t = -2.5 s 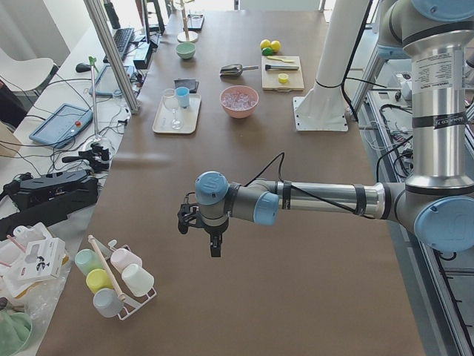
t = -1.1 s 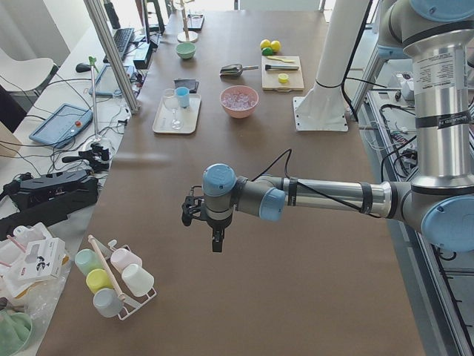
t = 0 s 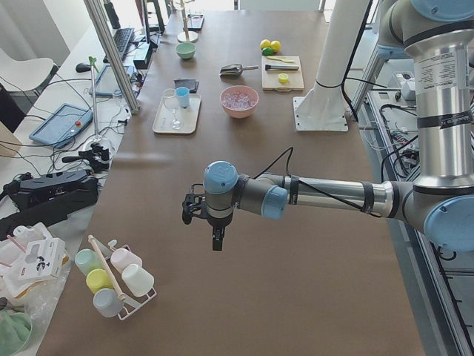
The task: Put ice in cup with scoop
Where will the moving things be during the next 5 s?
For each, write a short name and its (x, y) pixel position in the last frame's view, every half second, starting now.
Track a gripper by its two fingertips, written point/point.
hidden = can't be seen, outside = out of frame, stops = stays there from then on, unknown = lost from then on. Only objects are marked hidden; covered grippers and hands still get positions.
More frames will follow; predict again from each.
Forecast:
robot's left gripper: (218, 246)/(220, 222) (218, 245)/(221, 220) (218, 244)/(221, 219) (218, 244)/(221, 219) (218, 244)/(221, 219) (218, 243)/(221, 218) (217, 236)/(221, 212) (215, 208)/(223, 187) (215, 179)/(229, 163) (225, 160)/(243, 150) (230, 152)/(248, 144)
robot's right gripper: (239, 6)/outside (240, 21)/(239, 15) (244, 40)/(243, 33) (253, 56)/(252, 48) (253, 64)/(253, 56) (253, 69)/(254, 61) (254, 72)/(255, 64) (255, 72)/(255, 67) stops

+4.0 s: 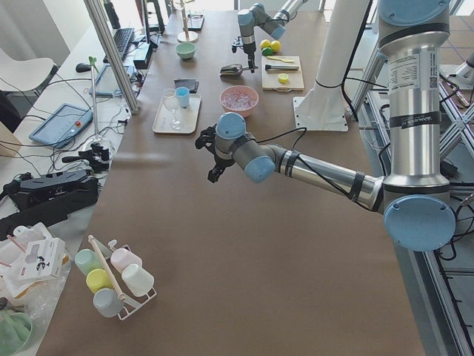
metal scoop: (236, 70) (236, 70) (236, 70) (237, 65) (235, 54) (227, 39) (232, 41) (238, 44) (245, 50) (250, 59) (253, 66)
robot's left gripper: (215, 180)/(229, 163) (225, 161)/(242, 150) (230, 152)/(248, 144) (229, 145)/(247, 138) (226, 130)/(243, 123) (233, 123)/(251, 118) (236, 126)/(254, 120) (232, 123)/(249, 118) stops
robot's right gripper: (254, 73)/(255, 68) (254, 73)/(255, 68) (255, 72)/(255, 70) (256, 71)/(256, 69) (258, 57)/(257, 55) (250, 40)/(249, 38) (254, 39)/(252, 38) (260, 38)/(258, 37) (268, 40)/(265, 38) (272, 45)/(269, 43) (273, 48)/(271, 47)

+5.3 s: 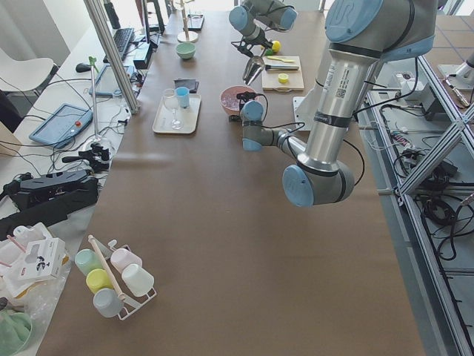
metal scoop: (254, 68) (253, 72) (251, 76) (250, 81) (247, 85) (245, 88) stops
robot's right gripper: (273, 49)/(270, 47) (272, 49)/(268, 47) (268, 50)/(265, 49) (267, 55)/(263, 54) (265, 59)/(262, 57) (262, 63)/(259, 62) (260, 68)/(256, 66) (257, 72)/(254, 71) stops

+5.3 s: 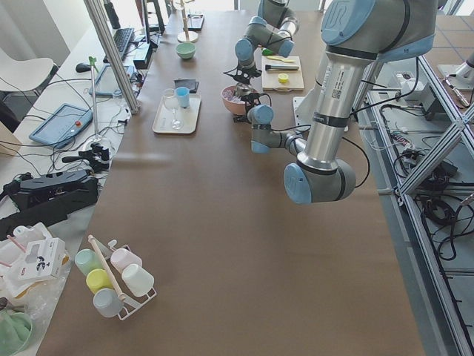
metal scoop: (243, 89) (244, 88) (245, 87) (246, 86) (245, 83) (244, 81) (236, 74) (227, 66) (222, 61) (219, 65) (217, 70)
robot's left gripper: (237, 119)/(253, 116) (237, 119)/(253, 116) (235, 119)/(251, 116) (234, 119)/(251, 116) (234, 119)/(251, 116) (234, 119)/(251, 116) (234, 120)/(251, 117) (232, 121)/(248, 117) (230, 123)/(247, 120) (226, 130)/(243, 126) (222, 137)/(240, 132)
robot's right gripper: (255, 76)/(252, 75) (255, 76)/(252, 75) (255, 77)/(252, 76) (256, 77)/(253, 76) (258, 77)/(255, 76) (257, 75)/(254, 74) (252, 72)/(249, 71) (247, 66)/(244, 65) (247, 66)/(247, 64) (250, 67)/(249, 66) (244, 71)/(244, 69)

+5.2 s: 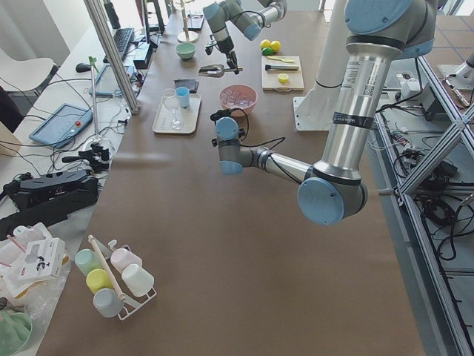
metal scoop: (216, 71) (208, 74) (203, 75) (198, 76) (196, 76) (195, 76) (195, 75) stops
robot's left gripper: (220, 143)/(238, 137) (199, 170)/(219, 166) (189, 192)/(210, 186) (186, 201)/(208, 190) (190, 225)/(209, 207) (198, 259)/(212, 235) (209, 282)/(219, 254) (208, 268)/(212, 239) (206, 248)/(208, 221) (208, 245)/(209, 218) (209, 245)/(210, 218)
robot's right gripper: (240, 73)/(240, 71) (232, 78)/(233, 77) (226, 75)/(228, 74) (220, 71)/(222, 70) (218, 71)/(220, 70) (218, 70)/(220, 69) stops

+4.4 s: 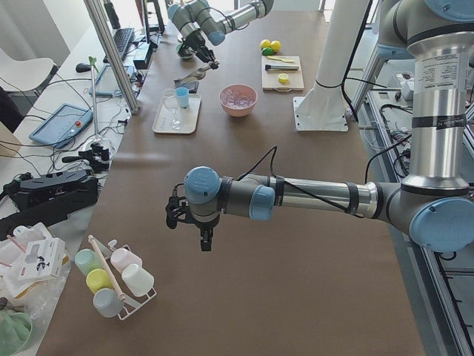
metal scoop: (195, 75) (197, 73) (198, 71) (211, 68) (224, 65) (230, 67) (235, 68) (239, 69) stops
robot's left gripper: (207, 244)/(209, 218) (209, 245)/(211, 219) (209, 244)/(211, 217) (209, 247)/(214, 220) (210, 250)/(215, 223) (212, 253)/(217, 226) stops
robot's right gripper: (218, 67)/(220, 66) (218, 66)/(220, 66) (221, 66)/(223, 66) (228, 65)/(229, 64) (247, 66)/(247, 65) (255, 69)/(255, 68) (258, 69)/(258, 68) (260, 70)/(260, 69) (261, 71)/(261, 69) (261, 72)/(261, 69) (260, 73)/(260, 66)

